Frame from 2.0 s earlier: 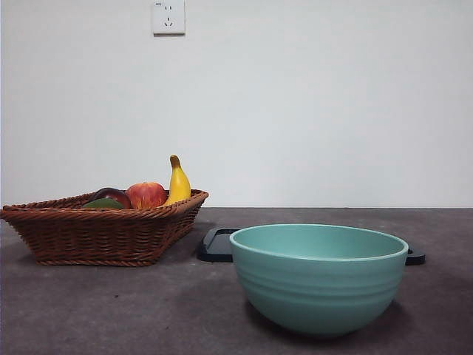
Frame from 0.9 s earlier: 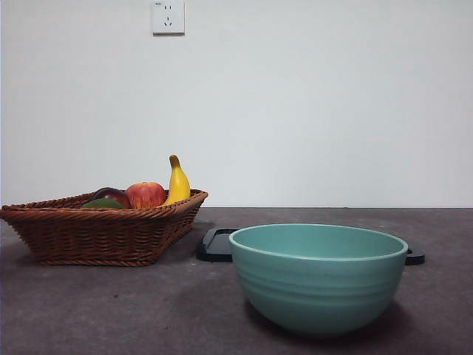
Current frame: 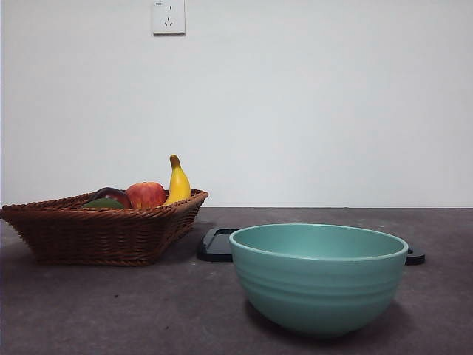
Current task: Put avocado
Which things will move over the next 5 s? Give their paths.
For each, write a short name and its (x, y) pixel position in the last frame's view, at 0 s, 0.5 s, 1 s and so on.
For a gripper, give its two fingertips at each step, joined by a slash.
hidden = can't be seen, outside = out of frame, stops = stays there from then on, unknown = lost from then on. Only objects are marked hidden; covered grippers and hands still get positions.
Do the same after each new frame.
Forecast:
green avocado: (103, 217) (103, 217) (103, 217) (103, 217) (103, 217) (103, 217) (101, 217) (101, 187) (140, 103) (250, 122) (298, 233)
left gripper: outside outside outside (32, 91)/(87, 62) (75, 160)/(129, 152) (78, 215)/(128, 214) (81, 223)/(121, 224) (84, 189)/(123, 192) (117, 109)/(168, 105) (224, 135)/(285, 127) (273, 240)/(331, 252)

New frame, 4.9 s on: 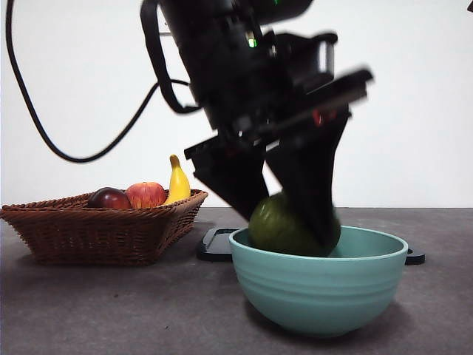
green avocado: (294, 229) (310, 250) (311, 264) (314, 264) (314, 264) (314, 264) (314, 264) (313, 264) (293, 257) (286, 211) (305, 178)
teal bowl: (319, 279) (319, 279) (319, 279) (319, 279) (319, 279) (319, 279) (319, 279) (317, 278) (300, 273) (286, 222) (306, 184)
left gripper: (270, 236)/(328, 248) (285, 255)/(341, 270) (283, 247)/(345, 261) (213, 66)/(258, 40) (100, 57)/(139, 13) (75, 77)/(110, 20) (61, 88)/(95, 24) (61, 88)/(95, 24) (61, 88)/(95, 24) (65, 86)/(97, 23) (68, 84)/(100, 21)
right gripper: outside outside outside outside outside outside (342, 194)/(383, 205) (328, 236)/(348, 237) (334, 238)/(343, 238) (322, 192)/(330, 192) (337, 164)/(343, 164)

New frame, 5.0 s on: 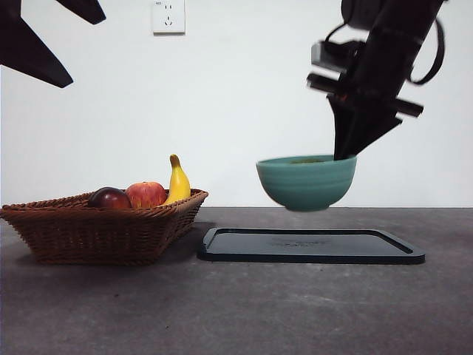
green avocado: (306, 176) (293, 217) stops
teal bowl: (307, 182) (294, 223) stops
left gripper: (68, 84)/(100, 21) (68, 84)/(100, 21) (70, 83)/(102, 20) (75, 81)/(106, 18) (79, 75)/(105, 21) (84, 64)/(100, 35) (88, 55)/(95, 47) outside outside outside outside
right gripper: (338, 162)/(344, 162) (325, 204)/(331, 203) (341, 87)/(356, 93) (413, 24)/(431, 40) (446, 17)/(463, 39) (443, 20)/(456, 35) (442, 21)/(450, 29) stops

